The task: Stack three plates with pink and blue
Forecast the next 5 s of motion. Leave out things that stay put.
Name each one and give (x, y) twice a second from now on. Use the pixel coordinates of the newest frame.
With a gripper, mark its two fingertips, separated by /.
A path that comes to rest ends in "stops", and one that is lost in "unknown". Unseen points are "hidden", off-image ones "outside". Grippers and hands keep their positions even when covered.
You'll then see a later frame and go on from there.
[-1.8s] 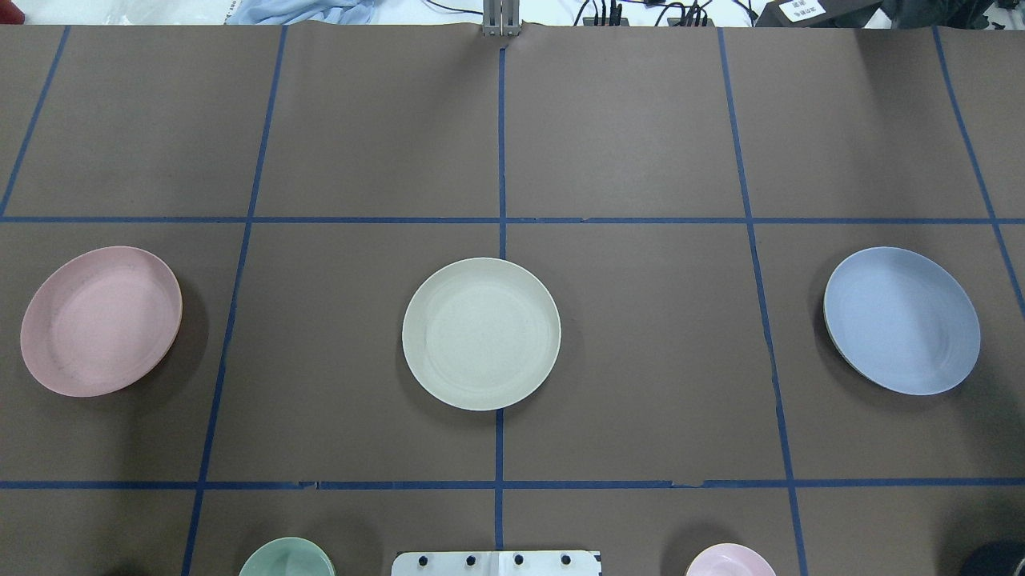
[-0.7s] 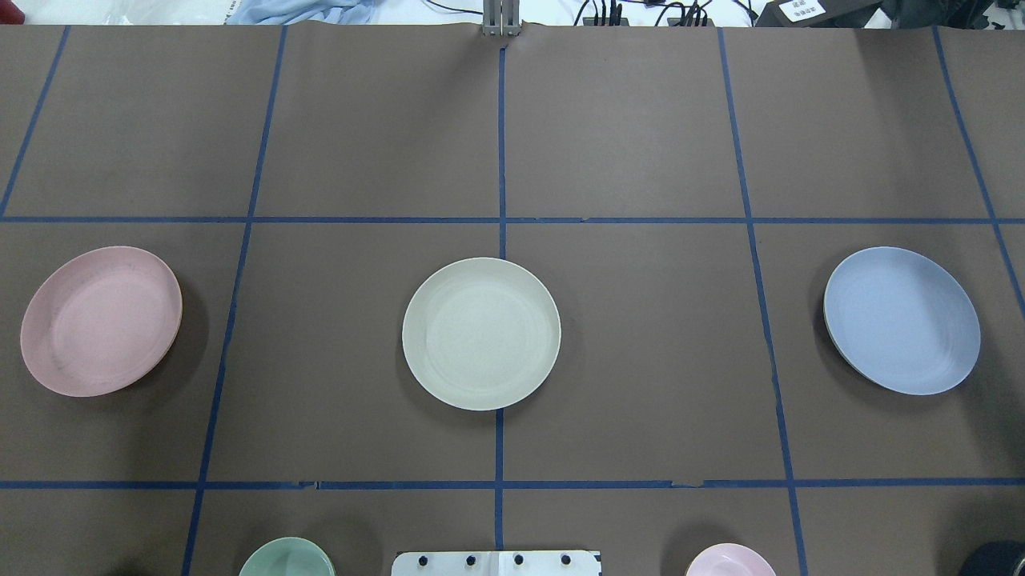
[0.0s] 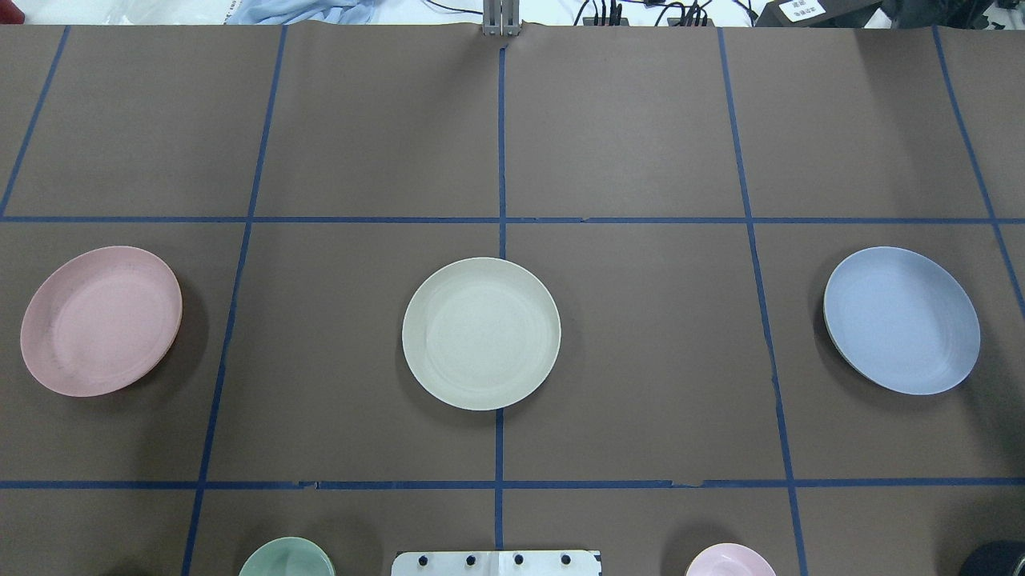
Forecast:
pink plate: (101, 320) (101, 320) (101, 320) (101, 320) (101, 320) (101, 320) (101, 320) (102, 320) (120, 314) (199, 276) (303, 277)
robot's left gripper: outside outside outside outside outside outside/(17, 274) (6, 286)/(47, 297) (30, 300)/(57, 308) (51, 300)/(53, 301) (105, 259)/(107, 259) (257, 278)/(260, 278)
robot's right gripper: outside (1007, 242)/outside (971, 268)/(1023, 263) (952, 285)/(1004, 279) (947, 281)/(999, 276) (942, 278)/(994, 272) (939, 275)/(990, 270) (938, 275)/(990, 269) (936, 273)/(987, 267) (926, 264)/(978, 260) (922, 267)/(974, 263)

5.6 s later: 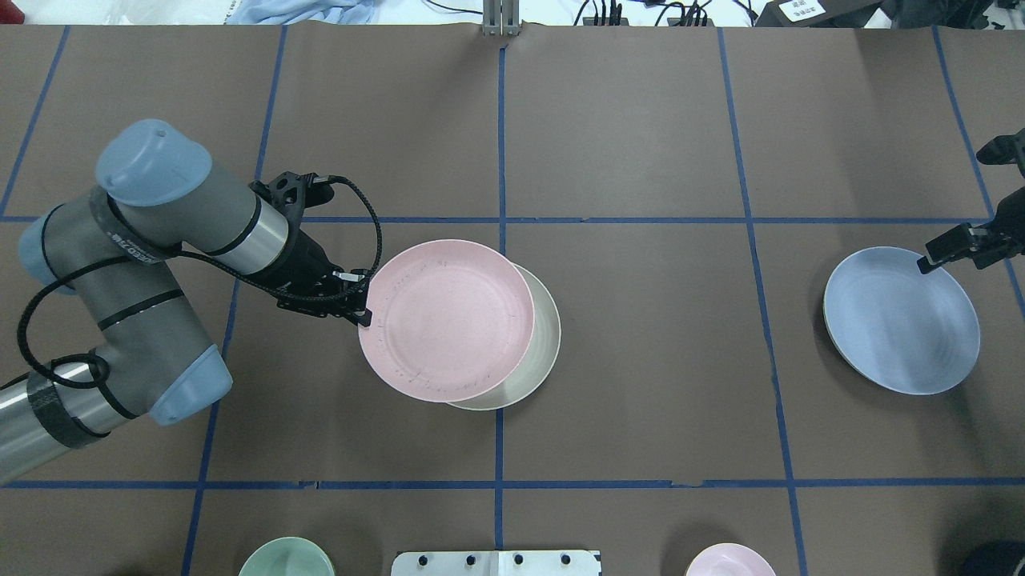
pink plate: (447, 320) (470, 311) (475, 323) (479, 333) (479, 333) (479, 333) (479, 333) (479, 333) (479, 333) (479, 333) hidden
blue plate: (902, 320) (902, 320) (902, 320) (901, 320) (897, 322) (862, 299) (801, 255) (687, 274) (565, 303) (484, 323) (476, 328)
robot's left gripper: (370, 318)/(372, 317) (388, 308)/(391, 308) (394, 312)/(411, 310) (386, 306)/(429, 300) (382, 294)/(425, 287) (366, 273)/(409, 264) (263, 249)/(302, 247) (181, 245)/(219, 249) (172, 243)/(210, 248) stops
robot's right gripper: (922, 268)/(974, 264) (924, 270)/(976, 265) (922, 273)/(974, 268) (922, 283)/(971, 278) (925, 297)/(962, 295) (940, 305)/(944, 304) (882, 263)/(884, 264) (703, 260)/(706, 261) (580, 327)/(583, 329) (558, 341)/(561, 342) (549, 341)/(555, 343)

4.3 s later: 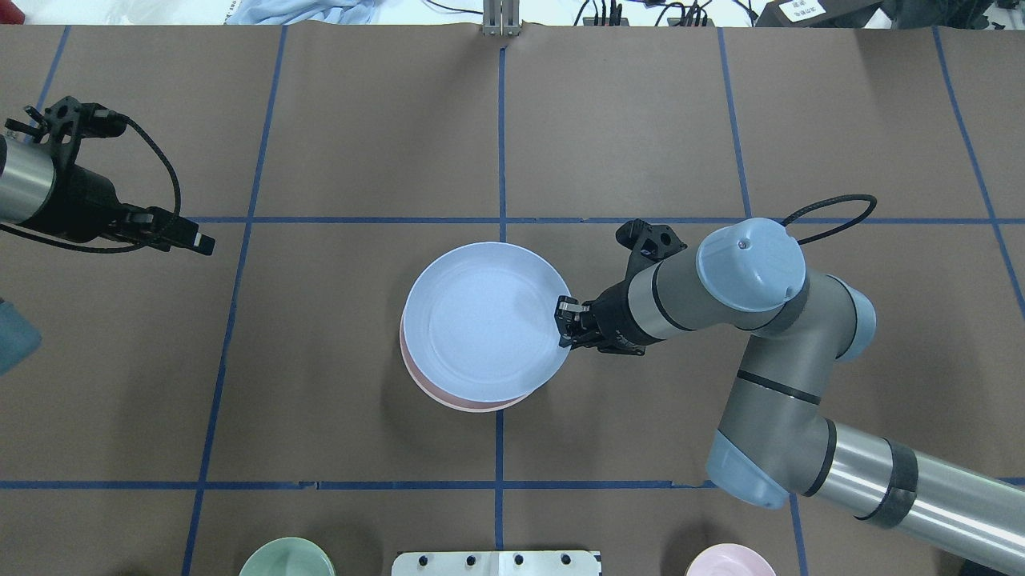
robot's left gripper: (173, 243)/(211, 247) (173, 244)/(211, 247) (170, 245)/(209, 249) (138, 242)/(175, 250) (8, 219)/(49, 241) outside outside outside outside outside outside
robot's right gripper: (564, 340)/(567, 341) (552, 343)/(555, 344) (543, 328)/(568, 338) (640, 266)/(692, 290) (858, 243)/(913, 251) outside outside outside outside outside outside

